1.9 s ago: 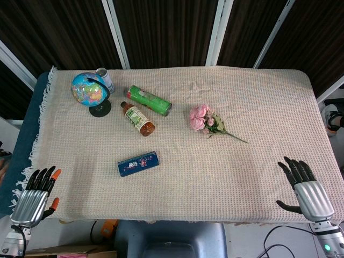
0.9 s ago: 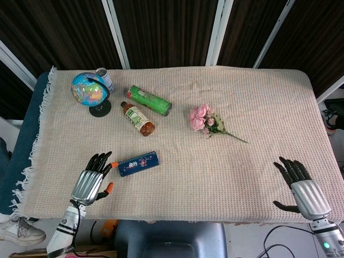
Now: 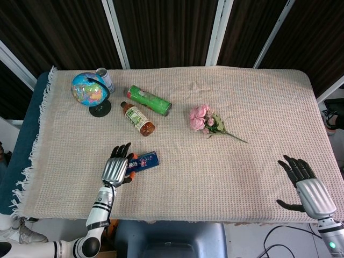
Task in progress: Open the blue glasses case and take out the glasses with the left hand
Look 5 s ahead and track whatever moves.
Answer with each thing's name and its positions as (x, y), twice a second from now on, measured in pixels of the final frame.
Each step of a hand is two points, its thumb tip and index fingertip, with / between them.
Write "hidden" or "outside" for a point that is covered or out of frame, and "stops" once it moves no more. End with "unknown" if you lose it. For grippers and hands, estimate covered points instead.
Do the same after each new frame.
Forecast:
blue glasses case: (138, 164) (138, 164) (138, 164) (138, 164) (138, 164) (137, 164) (135, 164) (134, 158) (134, 158) (131, 163) (129, 181)
wire-rimmed glasses: hidden hidden hidden hidden hidden hidden (137, 165) (137, 165) (137, 165) (135, 169) (137, 181)
left robot hand: (134, 172)/(137, 156) (133, 171)/(136, 157) (133, 170)/(135, 159) (133, 172)/(135, 159) (132, 171)/(135, 159) (131, 169)/(134, 159) (125, 159)/(128, 153) (118, 154)/(118, 132) (122, 167)/(127, 159) (117, 176)/(122, 174) (129, 197)/(135, 193)

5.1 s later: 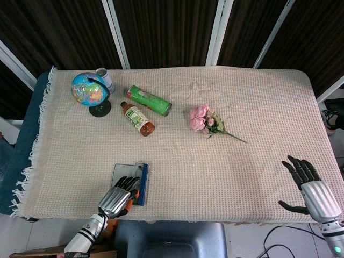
blue glasses case: (129, 184) (139, 191) (147, 194) (154, 188) (154, 185) (154, 184) (154, 184) (153, 184) (152, 185) (150, 184) (149, 183)
wire-rimmed glasses: (138, 183) (147, 187) (153, 185) (154, 178) (153, 175) (153, 175) (153, 175) (152, 175) (151, 175) (150, 175) (149, 173)
left robot hand: (131, 200)/(138, 196) (146, 203)/(154, 198) (157, 198)/(165, 193) (159, 184)/(167, 178) (157, 181)/(165, 170) (156, 176)/(163, 164) (155, 172)/(160, 161) (155, 172)/(159, 163) (154, 171)/(159, 164) stops
right robot hand: (278, 202)/(282, 161) (282, 202)/(286, 161) (284, 202)/(289, 161) stops

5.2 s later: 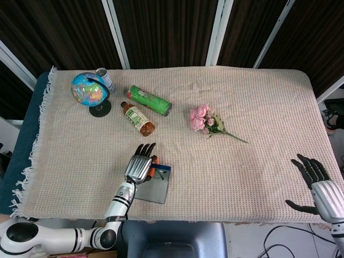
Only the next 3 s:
blue glasses case: (149, 182) (148, 174) (144, 168) (143, 168) (137, 157) (131, 150) (127, 152)
wire-rimmed glasses: (149, 172) (147, 166) (142, 168) (139, 183) (138, 188) stops
left robot hand: (154, 168)/(158, 163) (150, 162)/(155, 156) (146, 157)/(150, 150) (146, 157)/(150, 150) (139, 145)/(142, 139) (133, 144)/(136, 131) (132, 156)/(134, 131)

